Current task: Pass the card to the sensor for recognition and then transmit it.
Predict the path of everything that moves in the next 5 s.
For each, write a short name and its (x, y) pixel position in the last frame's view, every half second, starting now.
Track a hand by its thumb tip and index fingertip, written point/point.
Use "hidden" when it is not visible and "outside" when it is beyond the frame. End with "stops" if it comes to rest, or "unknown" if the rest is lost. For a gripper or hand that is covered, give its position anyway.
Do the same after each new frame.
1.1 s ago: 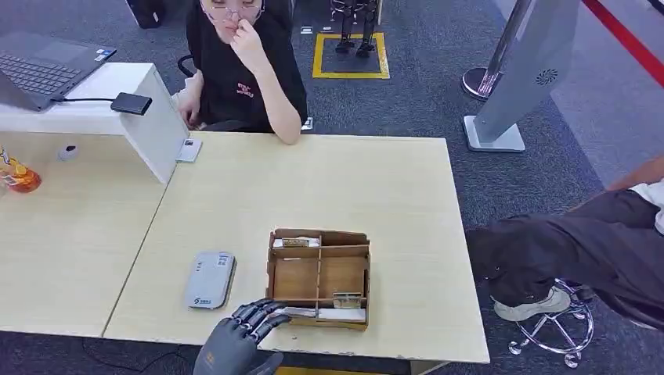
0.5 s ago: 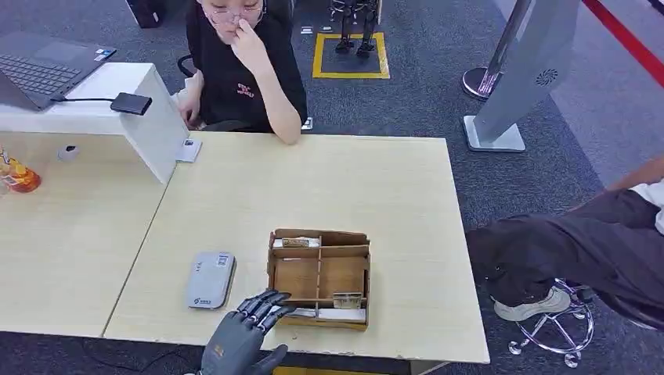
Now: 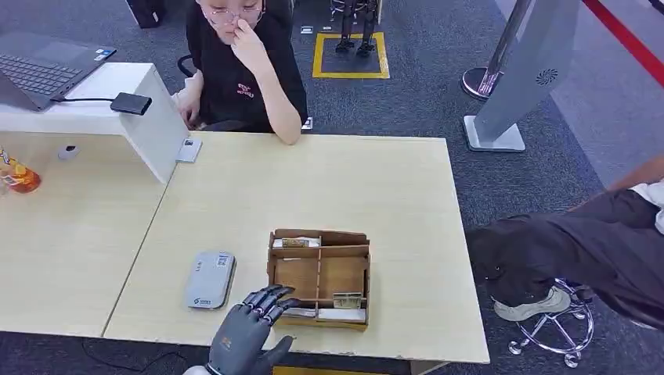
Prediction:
robot hand: (289, 339)/(300, 302) (290, 335)/(301, 299) (290, 334)/(299, 301) (289, 334)/(297, 303) (290, 334)/(300, 304) (295, 328)/(304, 298) (301, 323)/(309, 295) (298, 322)/(303, 298) (294, 321)/(296, 300) (290, 319)/(294, 307) (291, 312)/(294, 300)

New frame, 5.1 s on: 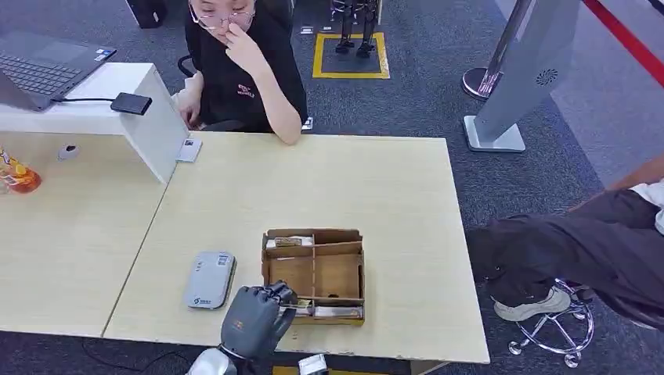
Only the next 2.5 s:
gold card: (296, 306) (298, 266) (301, 213) (300, 171) (295, 146) (292, 126)
white handheld controller: hidden hidden (657, 109) (637, 116) (604, 127) (577, 136)
robot hand: (292, 310)/(295, 298) (294, 272)/(296, 262) (298, 223)/(300, 212) (298, 180)/(299, 169) (294, 153)/(293, 142) (290, 131)/(288, 120)
human hand on the right: (226, 36)/(229, 25) (227, 37)/(231, 27) (223, 50)/(226, 40) (238, 72)/(240, 68) (268, 95)/(271, 99) (293, 114)/(296, 124)
far-right human hand: outside outside (662, 103)/(645, 109) (640, 108)/(622, 114) (605, 116)/(583, 124) (576, 123)/(552, 132)

